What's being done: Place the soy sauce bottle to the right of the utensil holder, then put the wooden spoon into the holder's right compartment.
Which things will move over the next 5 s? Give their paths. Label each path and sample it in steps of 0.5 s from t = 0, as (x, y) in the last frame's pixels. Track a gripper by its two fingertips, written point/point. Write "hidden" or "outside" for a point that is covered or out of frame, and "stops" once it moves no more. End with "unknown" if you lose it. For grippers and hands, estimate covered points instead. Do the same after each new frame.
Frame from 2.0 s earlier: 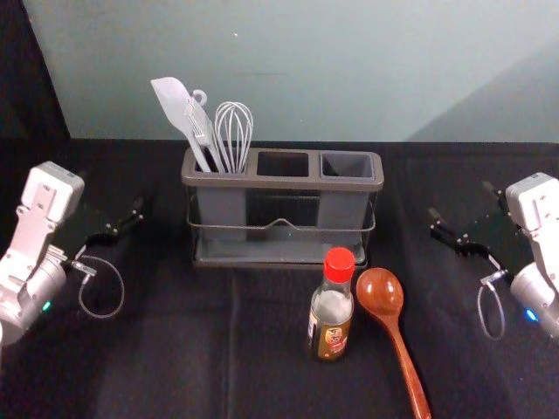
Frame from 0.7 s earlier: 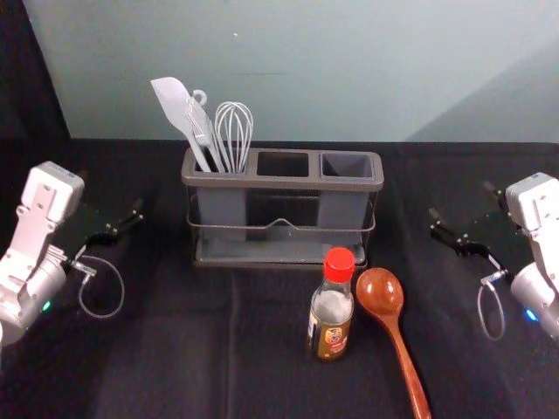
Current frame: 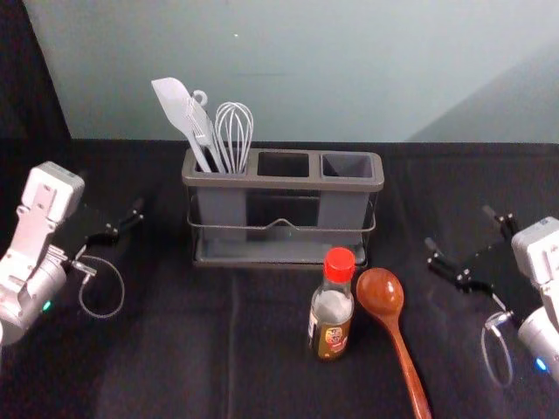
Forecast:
soy sauce bottle with red cap: (332, 307) (332, 307) (332, 307) (332, 307) (332, 307) (332, 307) (352, 300) (378, 290) (404, 281) (413, 256) (423, 231)
robot's right gripper: (434, 241)/(488, 210) (409, 267)/(467, 234) (358, 292)/(414, 253) (325, 292)/(380, 252) (306, 281)/(358, 244) (306, 272)/(352, 240) (313, 267)/(336, 251) (321, 258)/(342, 242) (389, 239)/(410, 226) (435, 224)/(457, 215) (433, 189)/(452, 180)

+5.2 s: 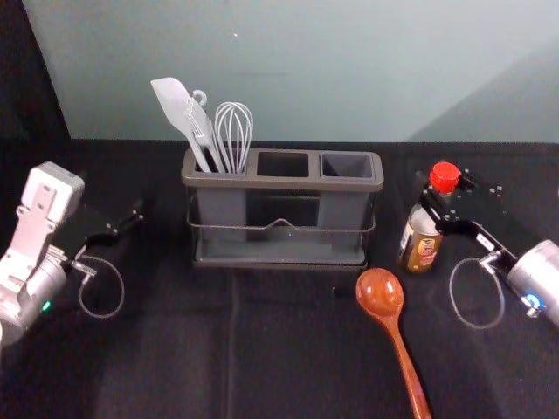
soy sauce bottle with red cap: (427, 221) (410, 203) (405, 197) (403, 197) stops
robot's right gripper: (424, 179)/(442, 170) (405, 160)/(423, 151) (401, 154)/(418, 145) (397, 157)/(415, 148) (393, 157)/(415, 146) (389, 155)/(433, 134) (402, 155)/(453, 133) (383, 223)/(436, 198) (361, 271)/(412, 246) (362, 270)/(412, 245) (348, 286)/(397, 259)

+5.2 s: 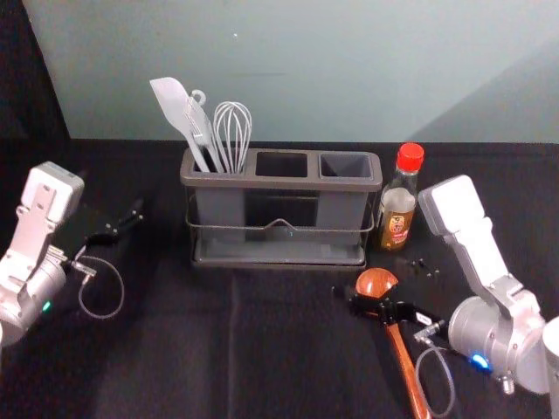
wooden spoon: (393, 330) (393, 330) (393, 330) (393, 330) (393, 330) (395, 329) (407, 324) (418, 304) (416, 253) (414, 247) (413, 243)
robot's right gripper: (352, 293)/(400, 265) (365, 309)/(411, 281) (362, 307)/(407, 281) (357, 298)/(403, 274) (357, 300)/(403, 277) (356, 303)/(400, 280) (364, 301)/(403, 280) (376, 278)/(417, 246) (374, 222)/(422, 181) (371, 221)/(420, 177) (371, 220)/(421, 176)

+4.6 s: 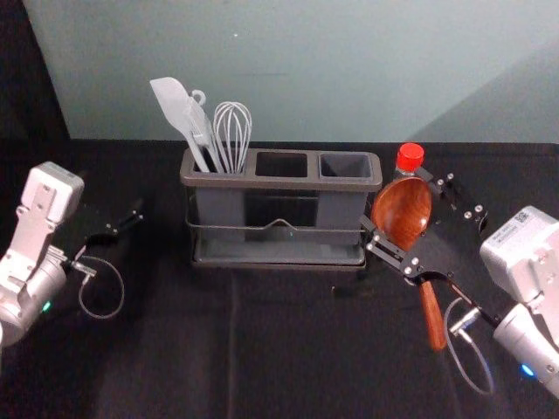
wooden spoon: (413, 245) (413, 243) (391, 170) (359, 100) (342, 66) (340, 80) (339, 121) (340, 151) (341, 163) (340, 169) (337, 171)
robot's right gripper: (371, 221)/(420, 177) (371, 220)/(421, 175) (350, 150)/(400, 102) (315, 75)/(364, 25) (303, 38)/outside (304, 48)/(357, 4) (306, 95)/(355, 57) (312, 125)/(358, 89) (313, 139)/(358, 103) (313, 146)/(363, 106) (315, 120)/(374, 76)

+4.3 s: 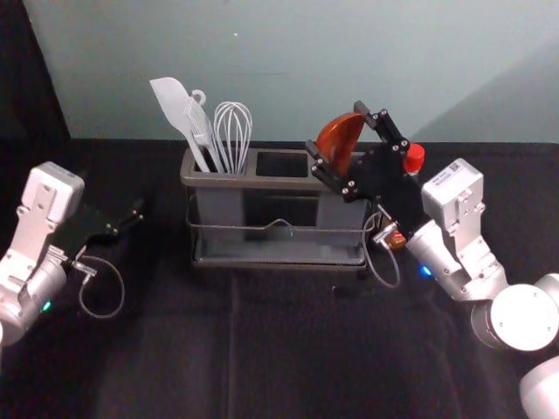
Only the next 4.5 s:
robot's right gripper: (314, 143)/(358, 108) (314, 140)/(368, 98) (322, 74)/(389, 24) (332, 37)/outside (433, 23)/outside (490, 72)/outside (483, 136)/(544, 106) (463, 175)/(519, 148) (456, 188)/(510, 162) (457, 187)/(511, 161)

